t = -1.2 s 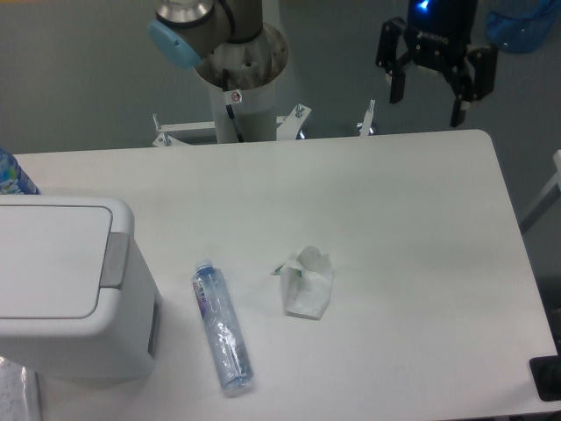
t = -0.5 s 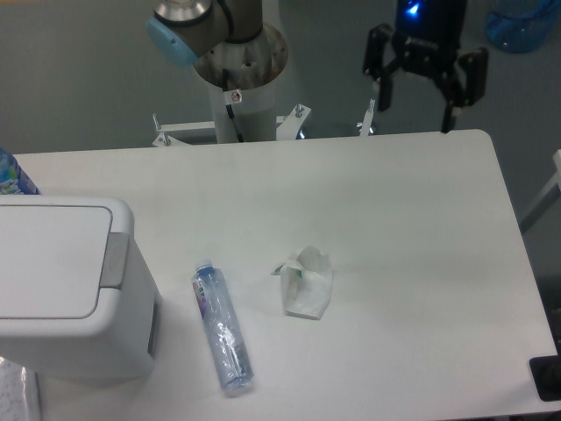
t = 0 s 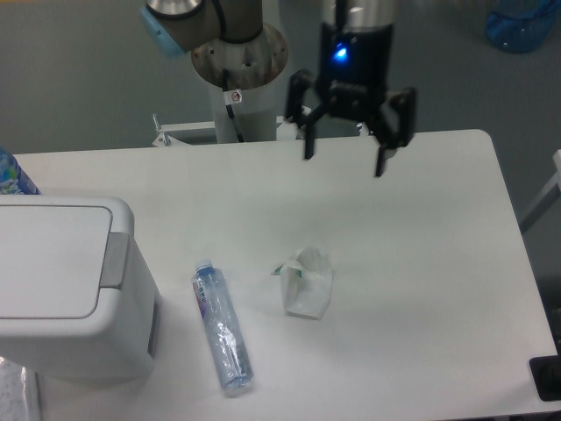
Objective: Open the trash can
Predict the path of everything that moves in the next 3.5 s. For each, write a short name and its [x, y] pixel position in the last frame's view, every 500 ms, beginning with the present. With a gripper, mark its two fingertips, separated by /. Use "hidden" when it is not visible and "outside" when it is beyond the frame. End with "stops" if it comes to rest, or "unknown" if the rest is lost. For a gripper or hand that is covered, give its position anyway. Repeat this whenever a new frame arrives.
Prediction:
gripper: [376, 174]/[309, 158] [279, 222]/[209, 211] [223, 256]/[155, 242] [192, 273]/[123, 258] [184, 279]/[116, 263] [185, 282]/[118, 266] [185, 282]/[118, 266] [196, 281]/[124, 266]

